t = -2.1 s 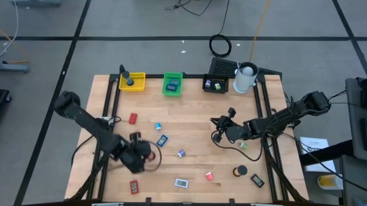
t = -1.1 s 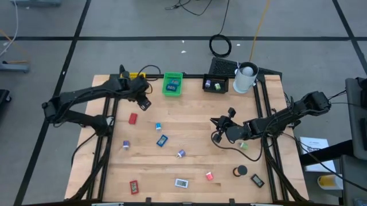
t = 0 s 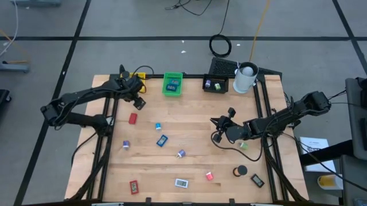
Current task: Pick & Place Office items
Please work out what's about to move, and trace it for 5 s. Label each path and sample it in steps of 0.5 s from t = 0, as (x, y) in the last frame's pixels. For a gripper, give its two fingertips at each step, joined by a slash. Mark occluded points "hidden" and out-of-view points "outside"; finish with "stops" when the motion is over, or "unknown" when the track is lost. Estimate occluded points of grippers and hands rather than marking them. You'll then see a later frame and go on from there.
robot's left gripper: (132, 94)/(140, 101) (133, 95)/(138, 99) (124, 81)/(131, 84) (122, 77)/(129, 79) (124, 80)/(129, 80) (128, 80)/(130, 81) (135, 84)/(138, 88) (132, 81)/(137, 88) (136, 77)/(139, 83) (135, 81)/(138, 88) (136, 82)/(138, 87)

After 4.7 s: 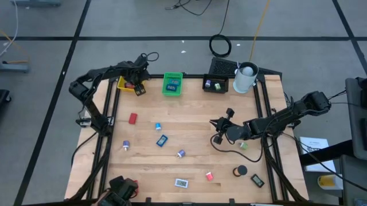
red thread spool: (131, 85) (130, 85) (138, 81) (136, 82) (135, 83) (130, 84) stops
robot's left gripper: (137, 82)/(139, 88) (135, 80)/(137, 85) (141, 72)/(142, 74) (140, 73)/(143, 76) (140, 71)/(148, 79) (138, 73)/(144, 79) (134, 77)/(137, 82) (131, 79)/(136, 86) (132, 82)/(136, 88) (133, 81)/(136, 84) (135, 75)/(137, 77)

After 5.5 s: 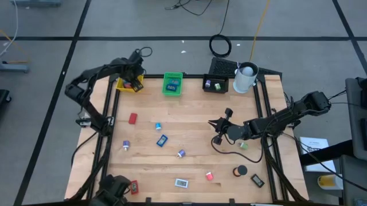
red thread spool: (128, 85) (130, 85) (132, 85) (135, 86) (143, 91) (151, 95) (161, 101) (170, 106) (173, 107) (170, 107) (167, 107)
robot's left gripper: (131, 79)/(135, 85) (135, 81)/(139, 86) (139, 83)/(142, 87) (137, 77)/(141, 81) (142, 67)/(145, 71) (156, 89)/(158, 94) (164, 94)/(166, 99) (176, 101)/(177, 107) (176, 102)/(178, 109) (170, 100)/(172, 106) (169, 101)/(171, 107)
robot's right gripper: (208, 122)/(209, 121) (208, 122)/(209, 121) (208, 122)/(208, 121) (208, 122)/(208, 121) (208, 122)/(208, 121) (202, 120)/(202, 120) (198, 119)/(198, 119) stops

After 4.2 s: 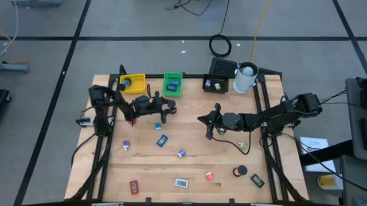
robot's left gripper: (175, 101)/(176, 108) (169, 100)/(171, 107) (168, 101)/(170, 109) (162, 100)/(165, 108) (133, 90)/(137, 93) (123, 83)/(130, 89) (118, 82)/(127, 89) (122, 82)/(129, 88) (116, 83)/(119, 87) (119, 89)/(119, 89) (120, 84)/(120, 85)

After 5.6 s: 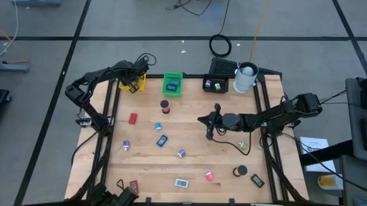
blue thread spool: (134, 85) (137, 85) (133, 85) (132, 83) (133, 79) (150, 86) (149, 98) (150, 101) stops
robot's left gripper: (123, 80)/(123, 80) (126, 79)/(127, 79) (134, 79)/(139, 84) (136, 83)/(139, 87) (136, 74)/(140, 77) (152, 83)/(155, 87) (151, 95)/(154, 99) (153, 99)/(156, 102) (154, 100)/(157, 104) (152, 98)/(157, 105) (151, 97)/(156, 104)

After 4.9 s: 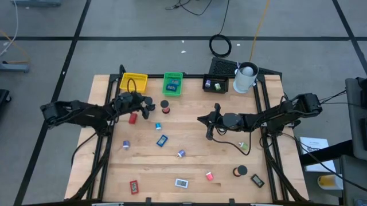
blue thread spool: (150, 104) (150, 104) (147, 100) (140, 90) (136, 83) (138, 81) stops
yellow basket: (134, 82) (134, 82) (134, 83) (134, 83) (135, 83) (141, 83) stops
robot's left gripper: (151, 98)/(156, 105) (148, 96)/(153, 103) (148, 93)/(152, 98) (130, 73)/(137, 75) (136, 76)/(143, 77) (143, 74)/(149, 74) (133, 74)/(139, 74) (133, 75)/(139, 76) (130, 73)/(140, 75) (143, 79)/(147, 82) (158, 98)/(158, 98)

